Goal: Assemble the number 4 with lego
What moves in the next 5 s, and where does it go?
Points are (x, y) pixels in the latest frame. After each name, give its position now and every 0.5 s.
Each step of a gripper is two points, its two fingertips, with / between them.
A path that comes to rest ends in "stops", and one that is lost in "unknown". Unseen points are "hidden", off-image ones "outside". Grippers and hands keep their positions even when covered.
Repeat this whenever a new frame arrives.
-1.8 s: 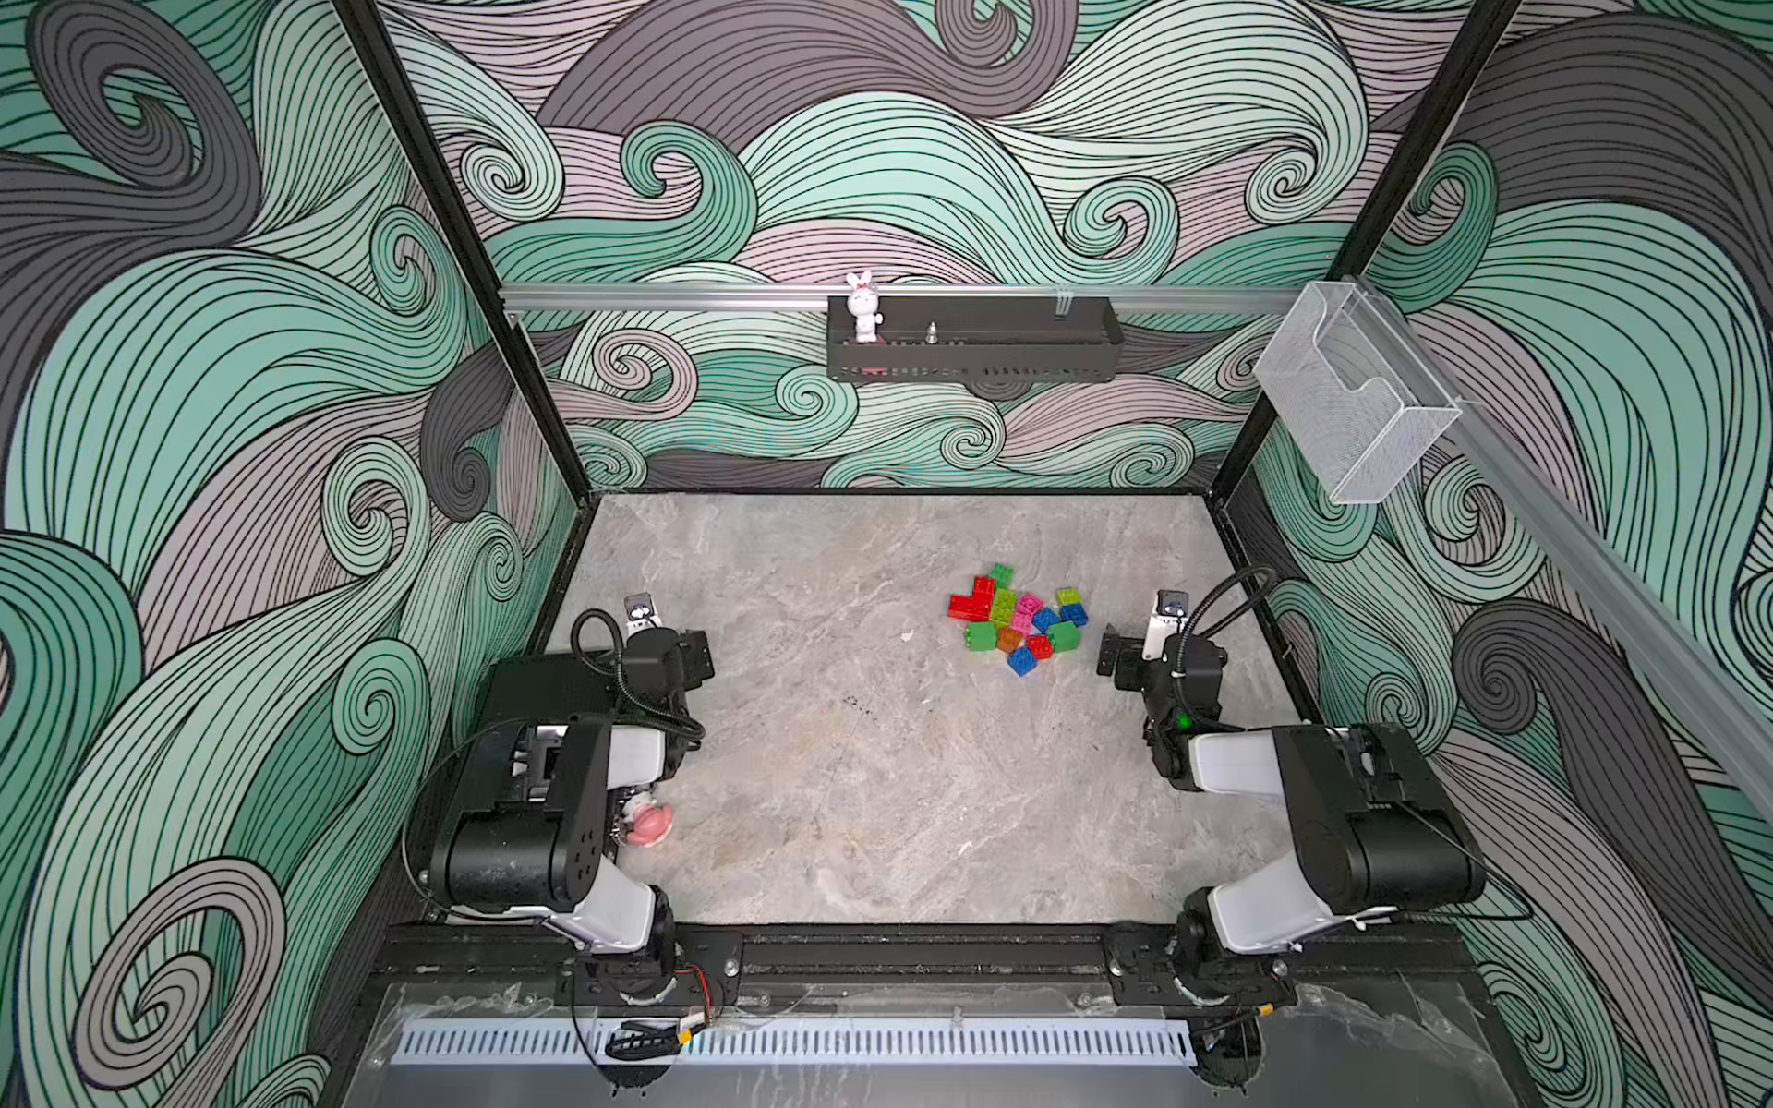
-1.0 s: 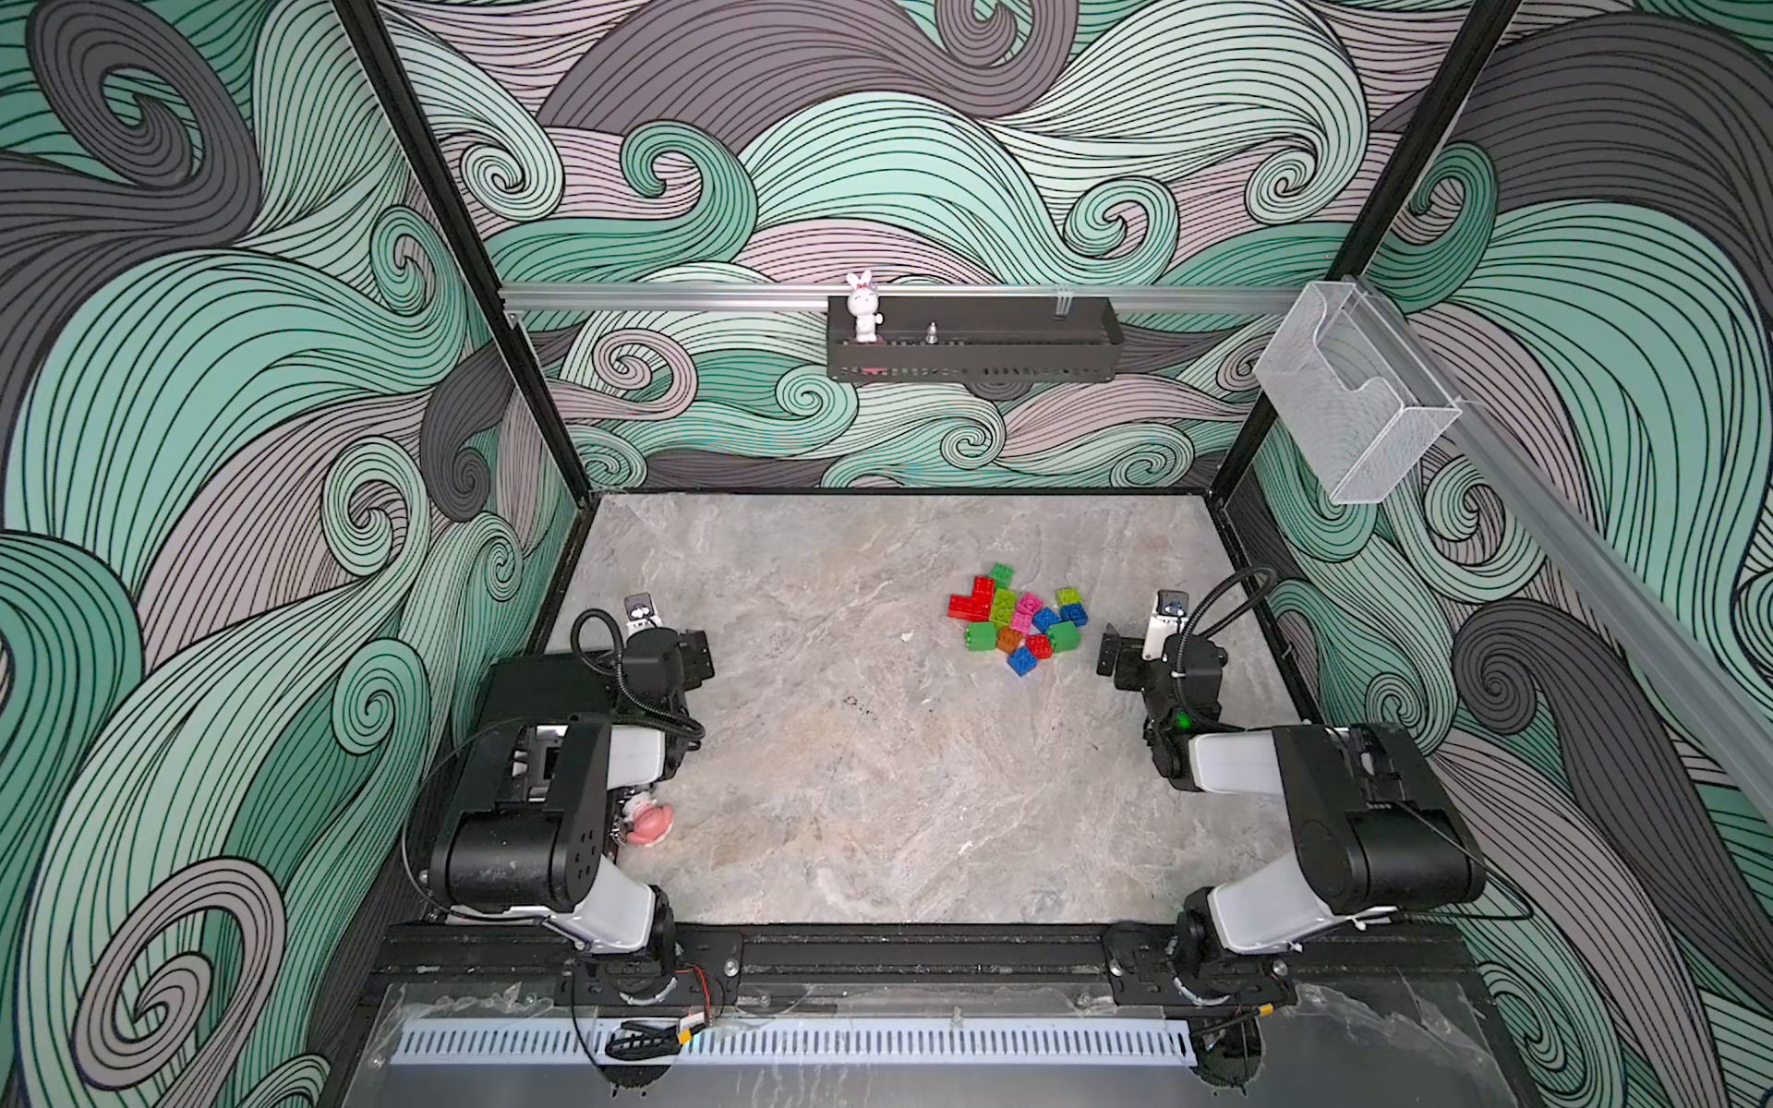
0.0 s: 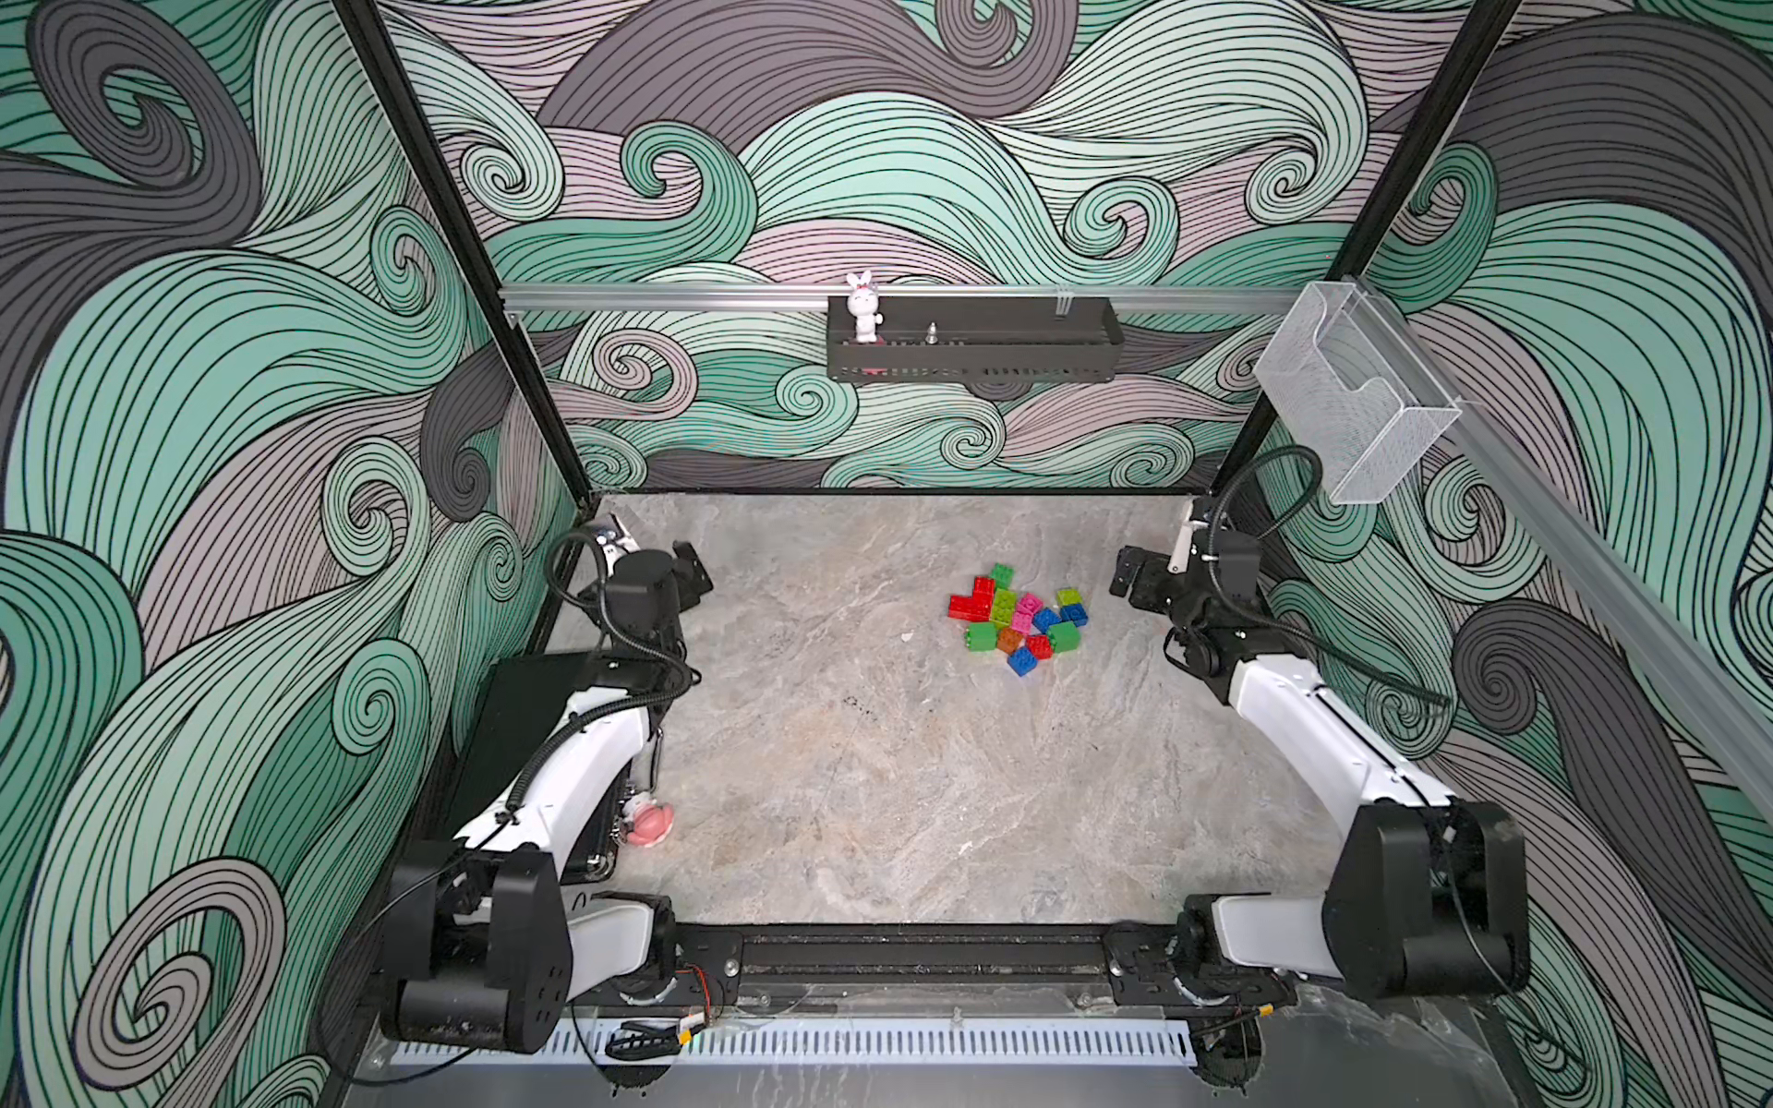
robot's left gripper: (610, 578)/(678, 547) (742, 617)/(800, 587) (756, 654)/(813, 624) (759, 661)/(816, 631) stops
robot's right gripper: (1120, 554)/(1188, 569) (1051, 650)/(1102, 656) (1003, 669)/(1049, 670) (976, 673)/(1018, 667) (975, 662)/(1016, 651) (976, 670)/(1004, 660) (987, 670)/(1006, 662) (1028, 639)/(1047, 634) stops

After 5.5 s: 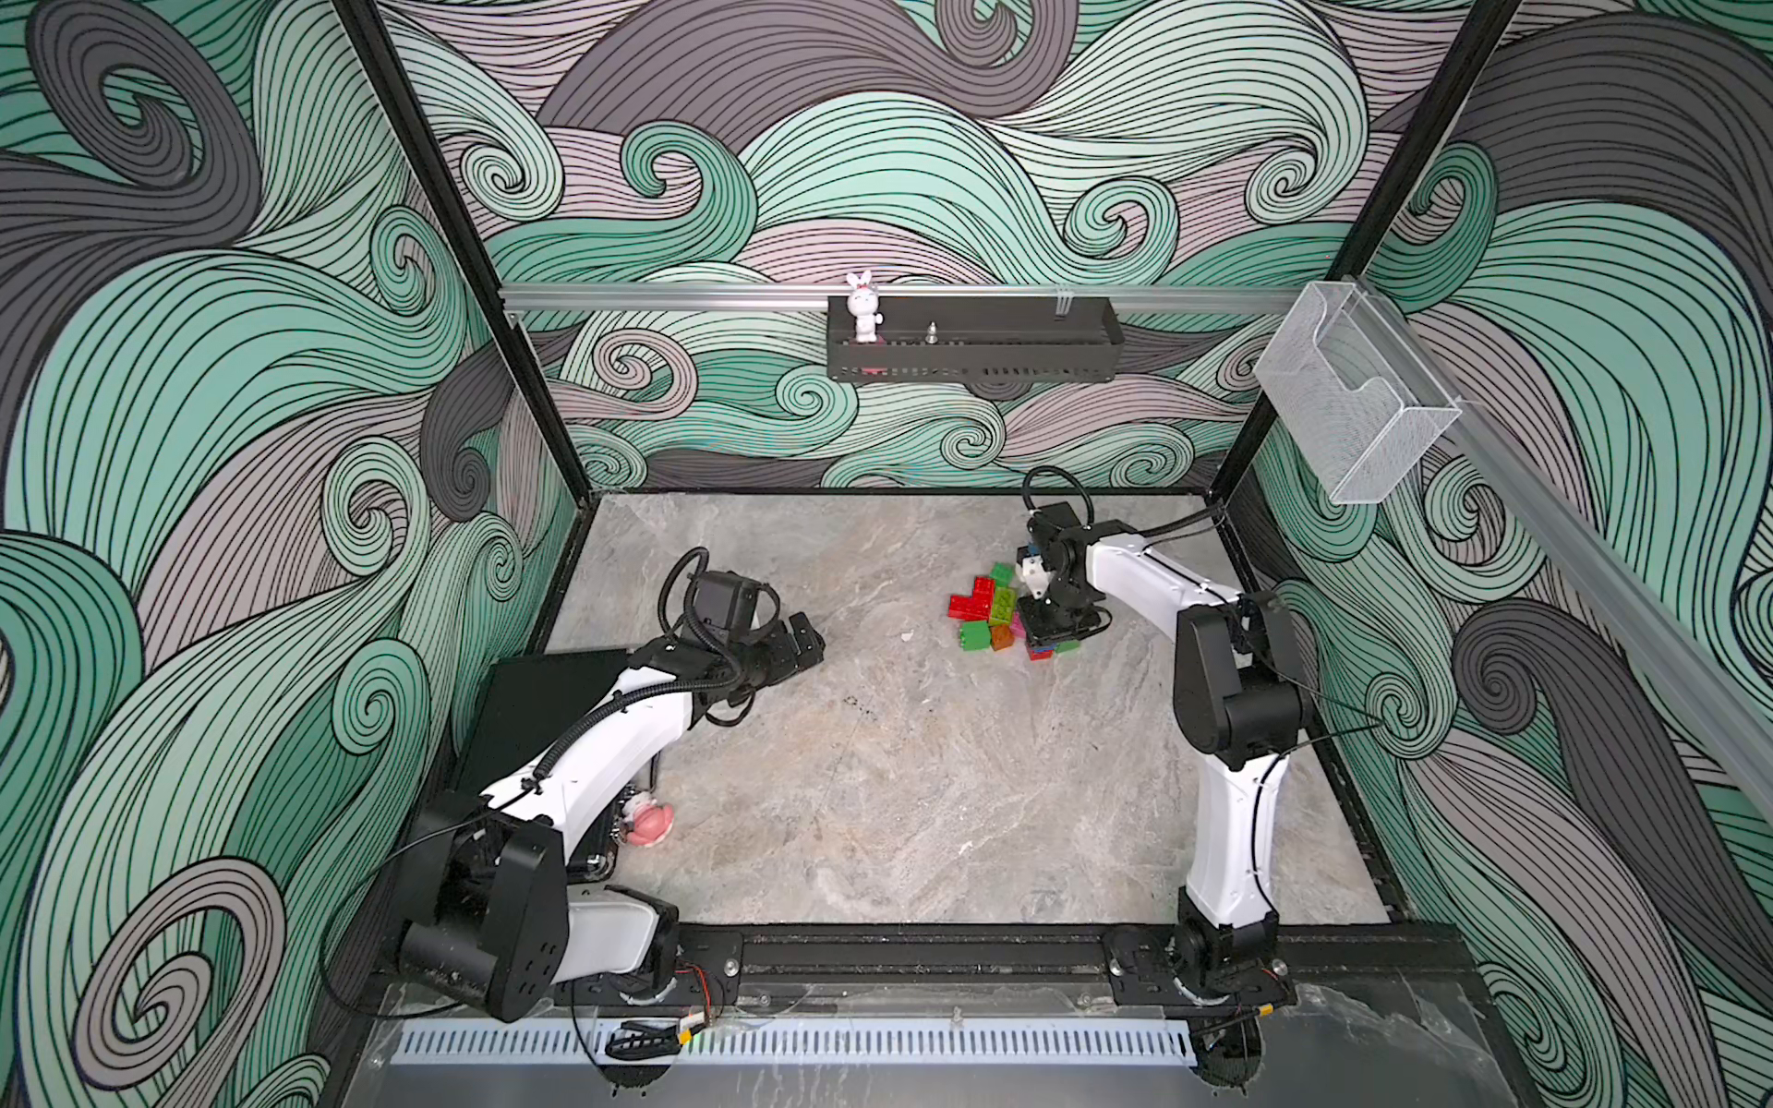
blue square brick: (1039, 645) (1031, 681) (1023, 717) (1016, 748) (1010, 761) (994, 756) stops
red square brick: (1039, 648) (1031, 685) (1023, 721) (1016, 754) (1010, 767) (994, 767) stops
robot's left gripper: (767, 673)/(823, 643) (767, 673)/(823, 643) (766, 676)/(823, 647) (810, 688)/(872, 678) (835, 704)/(897, 706) (870, 698)/(928, 719) (961, 750)/(988, 814) (993, 734)/(1008, 795) (1002, 745)/(1009, 782) (999, 751)/(1004, 776) (970, 741)/(984, 785)
robot's right gripper: (1033, 645)/(1052, 641) (1031, 647)/(1051, 644) (1029, 651)/(1049, 648) (1009, 763)/(1035, 760) (978, 768)/(1018, 769) (987, 696)/(1032, 696) (997, 652)/(1026, 646) (1026, 627)/(1061, 627) (1024, 626)/(1059, 626) (1021, 613)/(1052, 609) (1018, 636)/(1047, 634)

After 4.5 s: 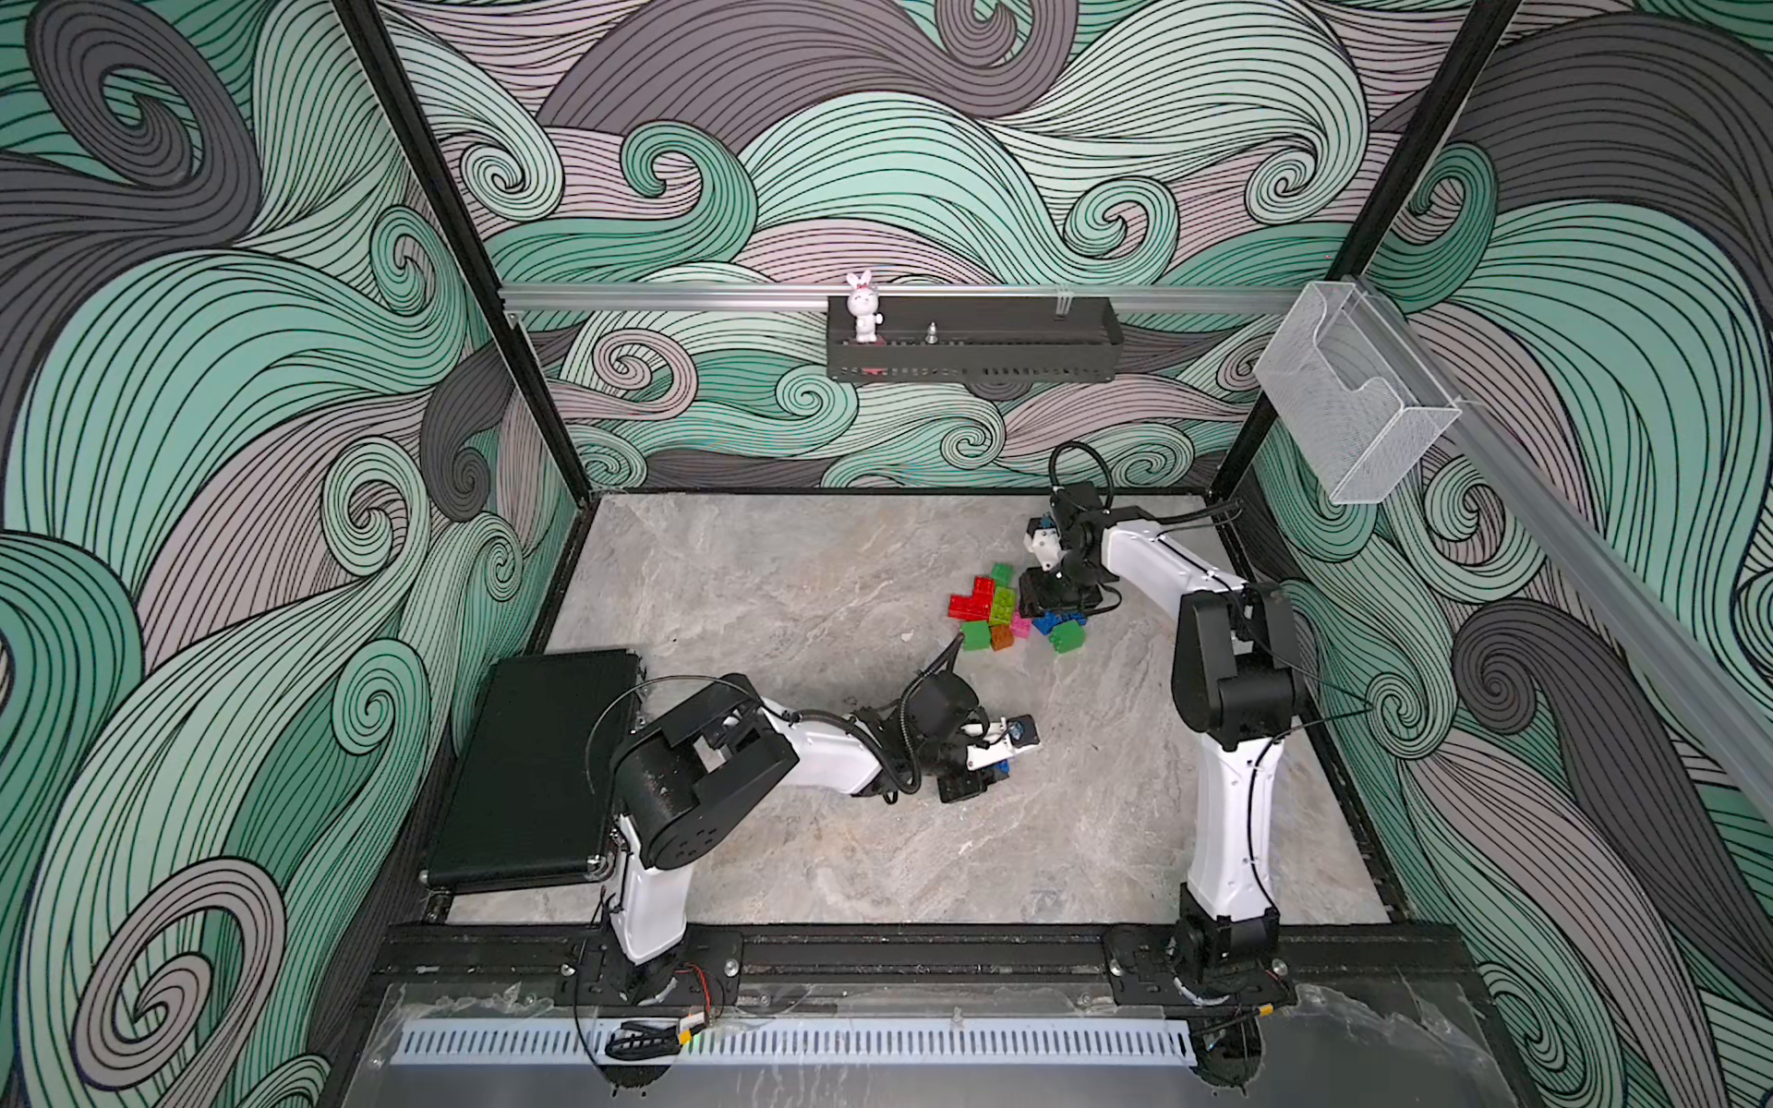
blue square brick: (1044, 620) (1044, 645) (1040, 665) (1036, 684) (1033, 695) (1033, 693) (1022, 727) (1010, 745) (1000, 759) stops
robot's left gripper: (999, 751)/(1004, 776) (970, 741)/(984, 785) (941, 696)/(975, 752) (841, 651)/(909, 677) (829, 667)/(896, 692) (834, 669)/(901, 695) (867, 687)/(932, 711) (870, 742)/(932, 766) stops
robot's right gripper: (1021, 613)/(1052, 609) (1018, 636)/(1047, 634) (1009, 688)/(1042, 688) (1020, 705)/(1051, 694) (1021, 701)/(1045, 691) (1023, 698)/(1041, 691) (1010, 733)/(1031, 731) (990, 763)/(1011, 763) stops

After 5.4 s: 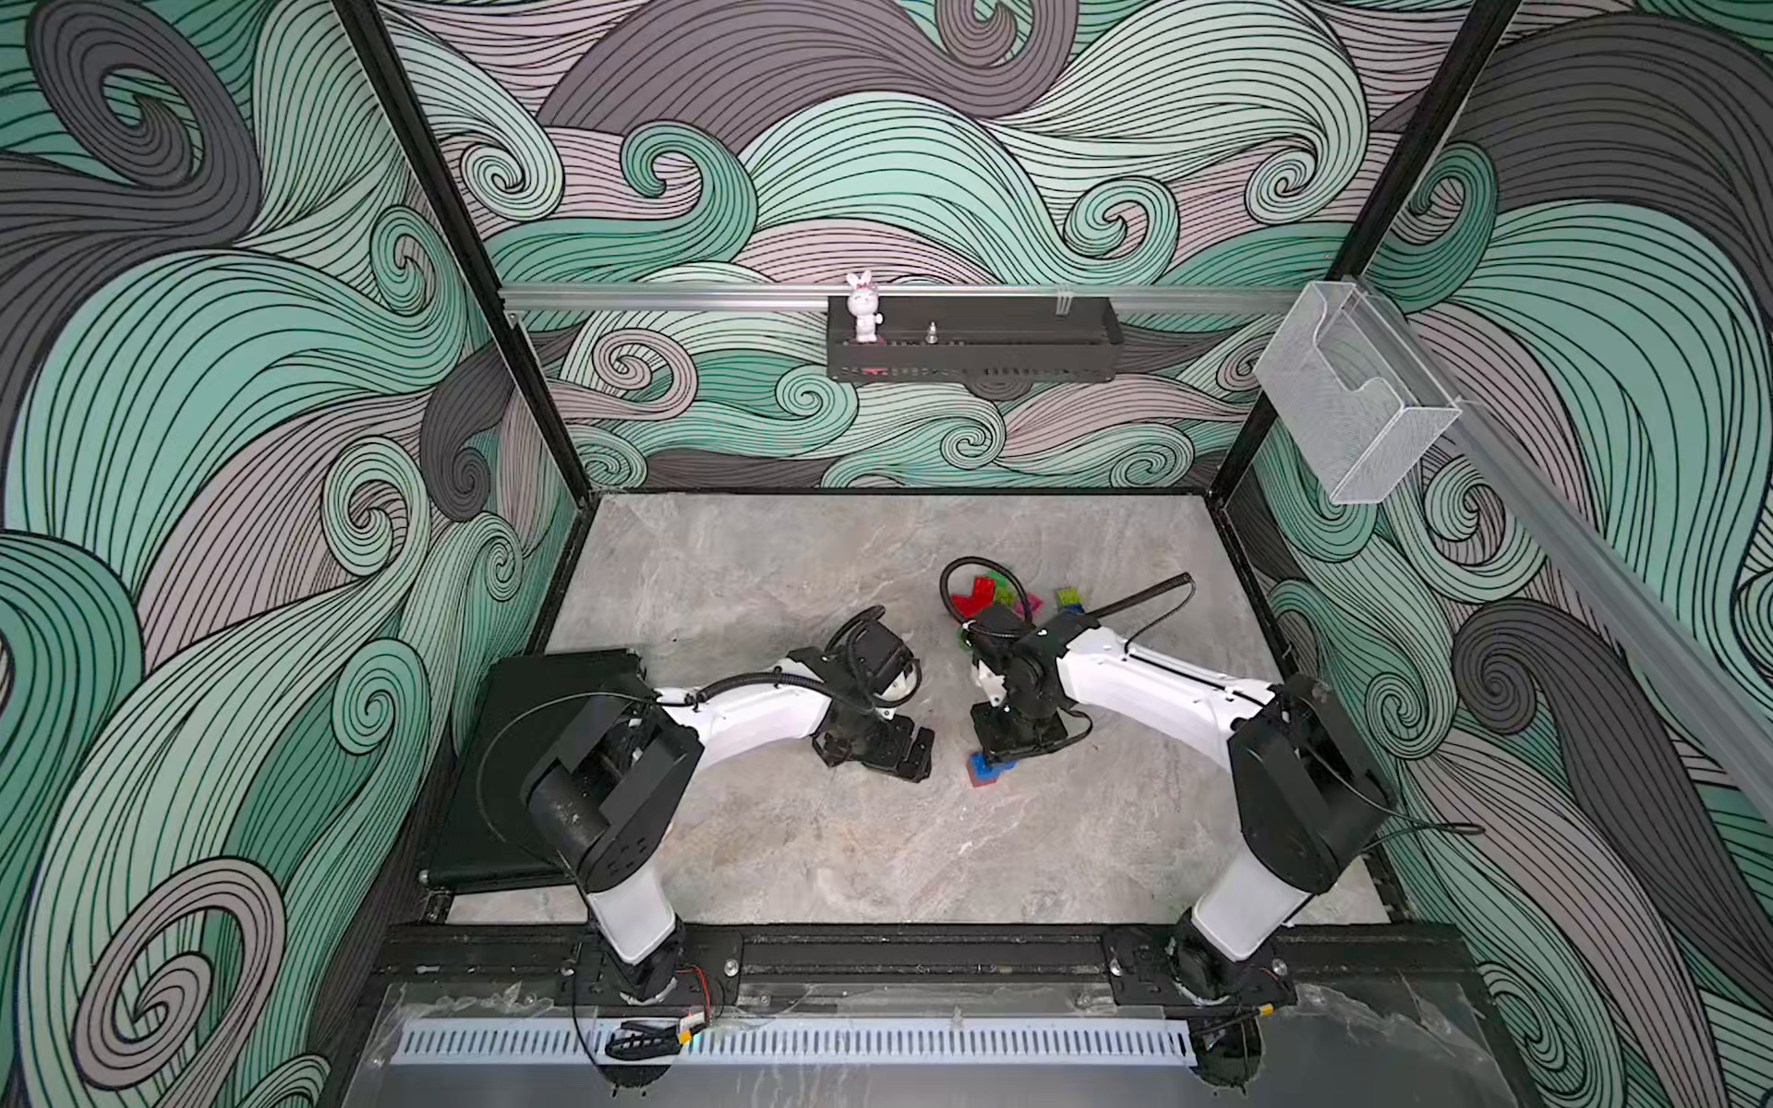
long lime brick: (1003, 607) (1003, 607) hidden hidden (994, 609) hidden hidden (925, 640) (925, 640) (925, 640) hidden
long red brick: (967, 607) (967, 607) (967, 607) (963, 606) (945, 604) (920, 607) (894, 609) stops
red square brick: (983, 587) (983, 587) (983, 587) (982, 587) (978, 587) hidden hidden (914, 584) (914, 584) (914, 584) hidden
pink square brick: (1028, 604) (1028, 604) (1028, 604) hidden (1019, 609) hidden hidden hidden hidden (939, 593) hidden
robot's left gripper: (867, 758)/(929, 774) (867, 758)/(928, 774) (867, 757)/(928, 773) (856, 728)/(919, 744) (851, 724)/(914, 738) (821, 716)/(886, 724) (779, 707)/(844, 700) (760, 708)/(824, 693) (782, 711)/(843, 695) (828, 695)/(882, 679) (804, 690)/(861, 671)
robot's right gripper: (990, 763)/(1012, 758) (986, 763)/(1008, 758) (969, 727)/(1023, 720) (990, 611)/(1029, 612) (976, 601)/(1005, 598) (931, 649)/(952, 640) (924, 660)/(953, 640) (923, 639)/(944, 625) (965, 608)/(988, 603) (940, 629)/(971, 621) (911, 658)/(944, 636)

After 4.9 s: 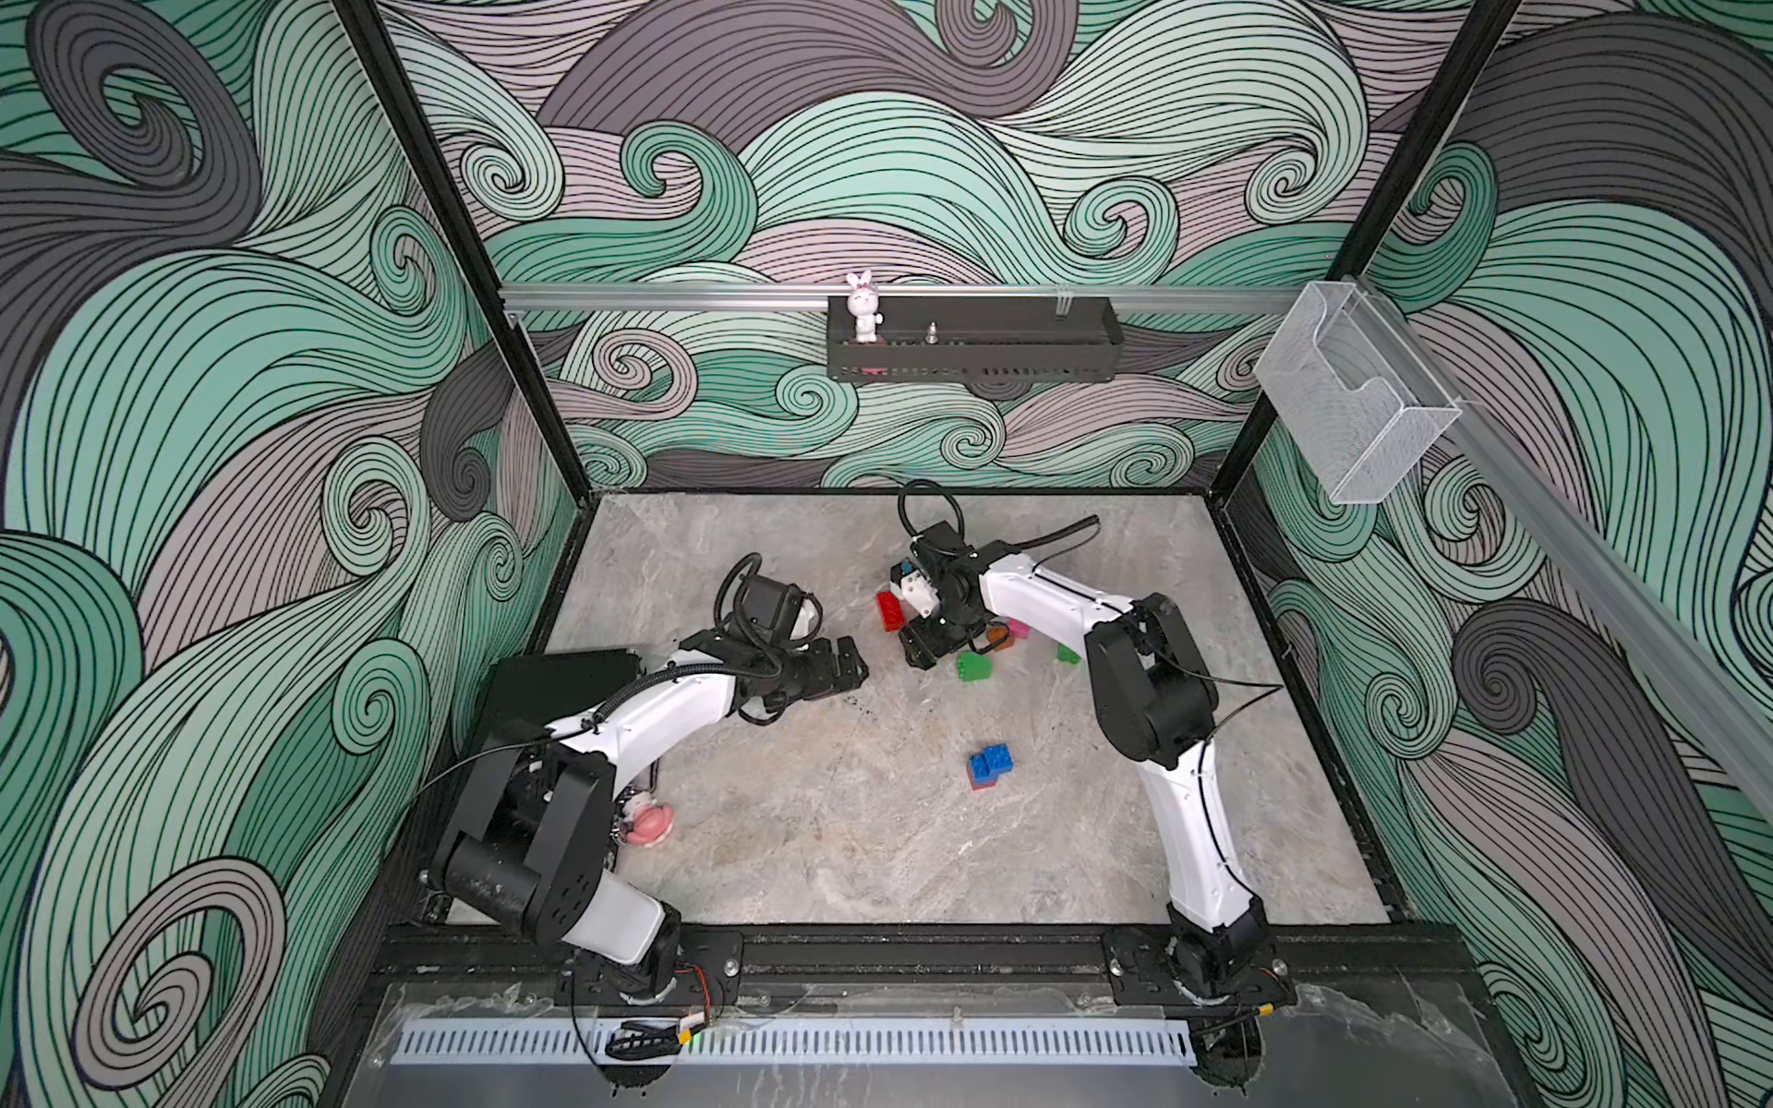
long lime brick: hidden hidden (886, 673) hidden hidden hidden hidden (795, 715) (795, 719) hidden hidden
robot's left gripper: (809, 689)/(866, 671) (803, 695)/(858, 674) (863, 664)/(899, 644) (885, 675)/(899, 666) (849, 675)/(862, 673) (766, 720)/(777, 728) (770, 700)/(796, 720) (774, 663)/(839, 664) (786, 700)/(844, 685) (775, 749)/(834, 734) (775, 741)/(820, 743)
robot's right gripper: (911, 661)/(944, 639) (924, 658)/(939, 646) (901, 681)/(910, 661) (880, 683)/(887, 662) (904, 691)/(932, 632) (1045, 626)/(1117, 620) stops

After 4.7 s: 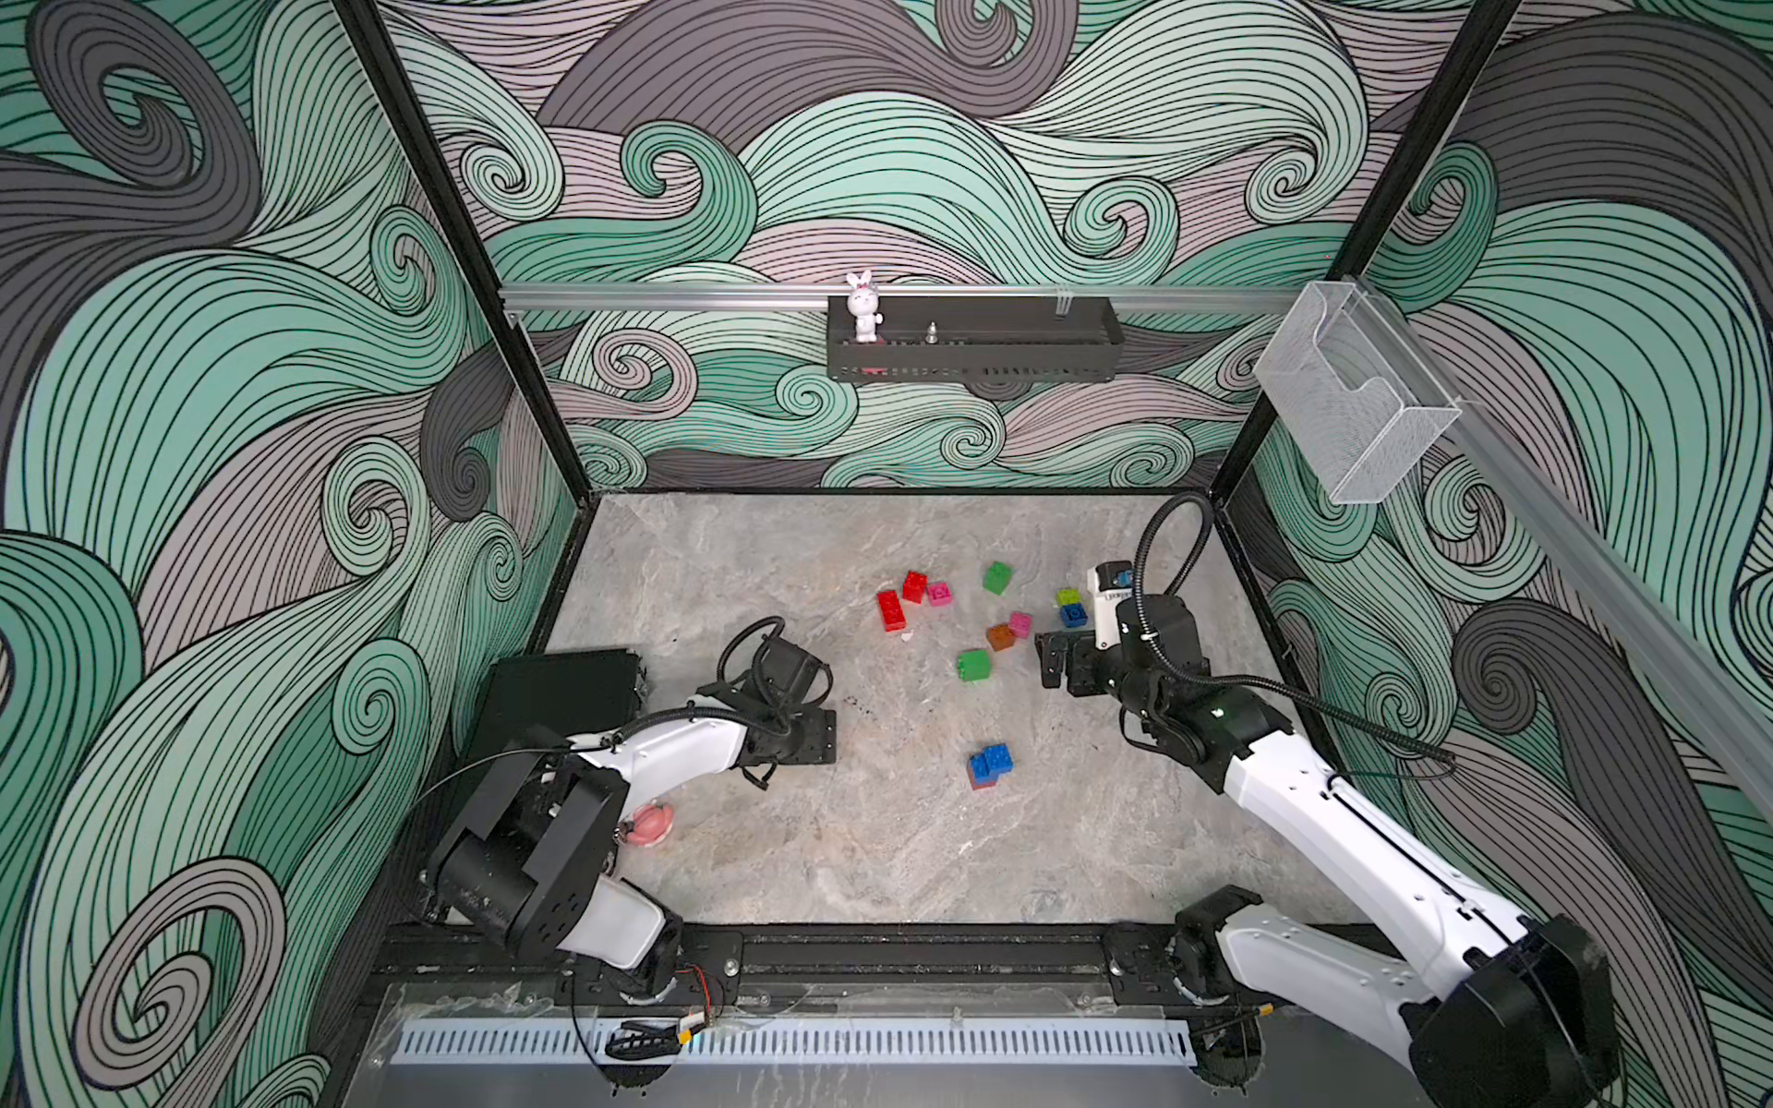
long lime brick: hidden hidden hidden hidden (950, 734) (961, 759) (968, 761) stops
robot's left gripper: (778, 745)/(831, 743) (777, 737)/(813, 739) (787, 734)/(808, 735) (841, 730)/(860, 737) (940, 744)/(949, 765) (945, 755)/(951, 777) (951, 759)/(958, 780) stops
robot's right gripper: (1038, 638)/(1108, 632) (1037, 632)/(1107, 626) (1038, 629)/(1109, 623) (1016, 670)/(1078, 662) (1022, 708)/(1060, 708) (1004, 727)/(1010, 729) (991, 743)/(992, 744) stops

